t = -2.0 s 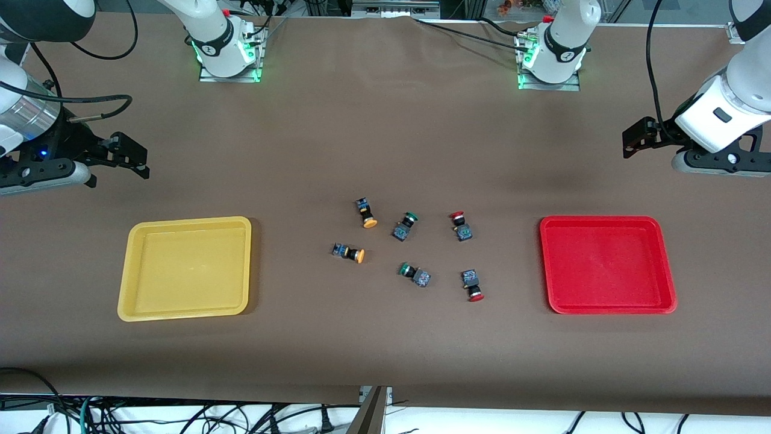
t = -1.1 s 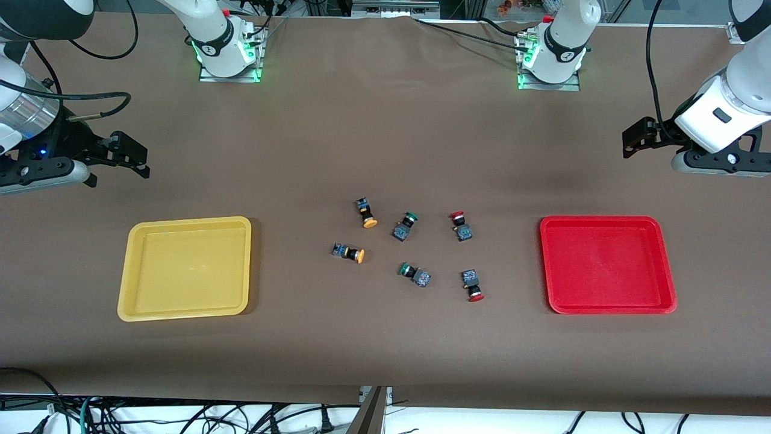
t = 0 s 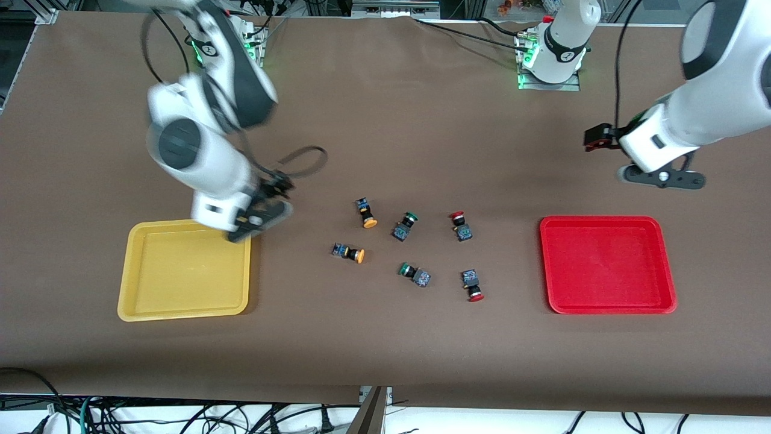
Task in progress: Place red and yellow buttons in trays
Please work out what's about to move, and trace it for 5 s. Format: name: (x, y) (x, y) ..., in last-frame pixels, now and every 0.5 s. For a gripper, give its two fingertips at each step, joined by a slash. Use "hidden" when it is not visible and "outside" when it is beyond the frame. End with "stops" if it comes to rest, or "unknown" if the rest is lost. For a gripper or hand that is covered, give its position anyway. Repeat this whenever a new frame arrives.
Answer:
yellow push button: (348, 253) (348, 253) (348, 253) (346, 257) (343, 261) (287, 266) (234, 272) (199, 275) (190, 275) stops
red push button: (461, 225) (461, 225) (461, 225) hidden hidden hidden hidden hidden hidden (575, 257) hidden
robot's left gripper: (587, 147)/(631, 152) (534, 181)/(574, 182) (482, 225)/(517, 224) (463, 241)/(496, 235) (445, 234)/(474, 225) (452, 227)/(465, 223) (486, 236)/(501, 232) (559, 247)/(575, 247) (568, 251)/(583, 253) (565, 255)/(598, 260) (544, 265)/(581, 270)
robot's right gripper: (252, 216)/(286, 197) (305, 251)/(330, 228) (327, 259)/(350, 236) (331, 265)/(352, 242) (333, 267)/(344, 255) (310, 271)/(318, 262) (217, 275)/(225, 264) (183, 277)/(191, 267) (187, 281)/(212, 259) (252, 257)/(282, 243) (327, 216)/(360, 212)

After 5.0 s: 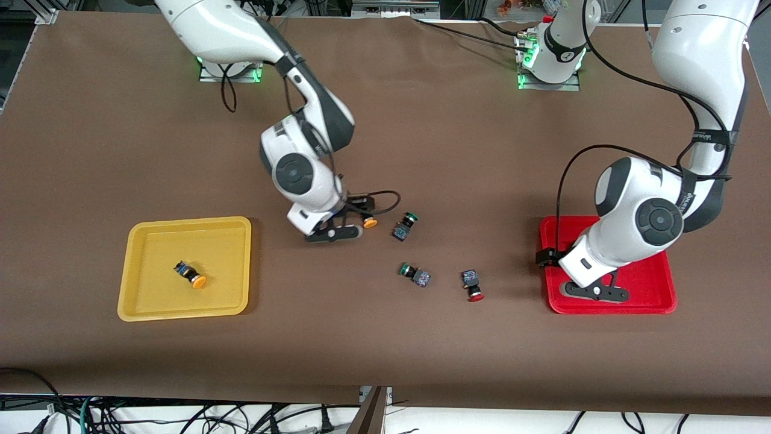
yellow push button: (365, 213) (365, 213) (365, 213) (351, 217) (304, 230) (258, 243) (238, 248) (228, 251) stops
red push button: (472, 285) (472, 285) (472, 285) hidden hidden hidden hidden hidden hidden (619, 265) (619, 265)
robot's left gripper: (541, 265)/(578, 270) (499, 281)/(534, 283) (458, 289)/(491, 288) (456, 281)/(487, 279) (466, 284)/(480, 282) (511, 271)/(527, 269) (587, 261)/(603, 262) (614, 262)/(629, 265) (603, 259)/(636, 268) (623, 230)/(663, 242) (656, 176)/(707, 188)
robot's right gripper: (332, 213)/(365, 209) (346, 206)/(377, 203) (349, 206)/(376, 203) (356, 207)/(370, 205) (341, 217)/(352, 215) (258, 235)/(269, 230) (214, 240)/(225, 234) (216, 242)/(227, 237) (213, 245)/(224, 240) (205, 253)/(236, 239) (209, 238)/(244, 225)

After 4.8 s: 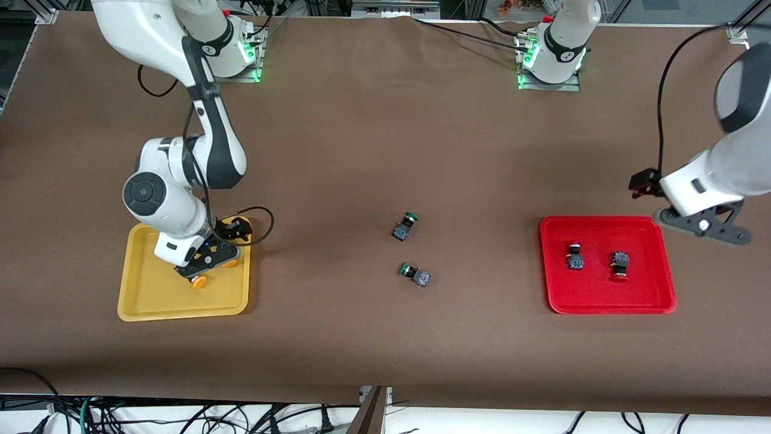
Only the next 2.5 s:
robot's left gripper: (636, 196)/(682, 209) (669, 176)/(721, 182) (660, 171)/(711, 171) (648, 148)/(699, 150) (651, 153)/(702, 154) (647, 148)/(696, 150)
robot's right gripper: (210, 252)/(243, 239) (185, 206)/(223, 192) (131, 166)/(176, 151) (126, 163)/(169, 149) (120, 164)/(165, 149) (118, 165)/(163, 150)

